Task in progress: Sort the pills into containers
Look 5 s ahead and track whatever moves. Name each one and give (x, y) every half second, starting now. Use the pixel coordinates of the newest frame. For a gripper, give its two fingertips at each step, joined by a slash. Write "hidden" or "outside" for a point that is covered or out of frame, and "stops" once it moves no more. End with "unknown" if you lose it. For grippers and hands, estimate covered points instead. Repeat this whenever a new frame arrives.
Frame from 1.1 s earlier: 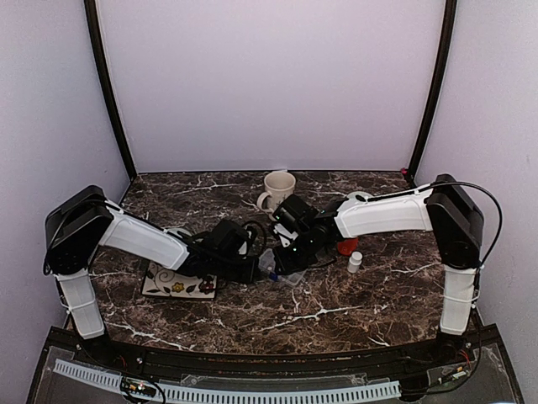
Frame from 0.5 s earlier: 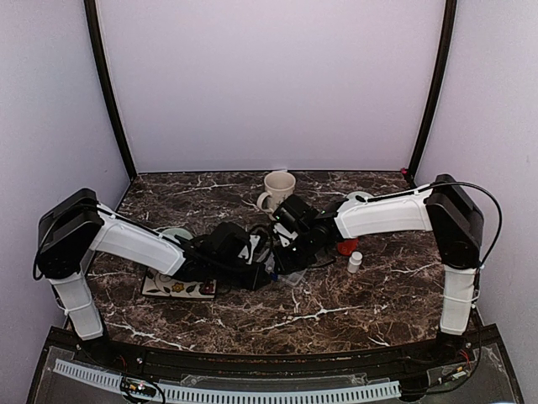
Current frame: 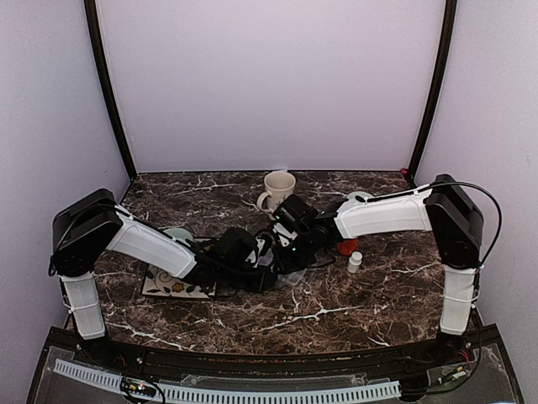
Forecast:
clear plastic pill organizer: (284, 265) (285, 265) (286, 265) (286, 265) (285, 265) (283, 266) (282, 266) (279, 269) (272, 273) (274, 270) (275, 268)
robot's left gripper: (273, 283)/(273, 283) (273, 280)/(274, 280) (273, 278)/(274, 278) (273, 277)/(274, 278) (273, 277)/(273, 277) (272, 276)/(273, 276) (261, 275)/(262, 275) (260, 269)/(260, 270) (260, 265)/(261, 265) (259, 265)/(260, 265) (251, 256)/(251, 257)
robot's right gripper: (275, 272)/(280, 271) (275, 271)/(281, 270) (278, 268)/(285, 266) (285, 252)/(292, 251) (292, 254)/(296, 254) (290, 256)/(293, 256) (289, 256)/(293, 256) (292, 268)/(296, 267) (289, 273)/(292, 273) (288, 264)/(291, 264) (292, 254)/(297, 254)

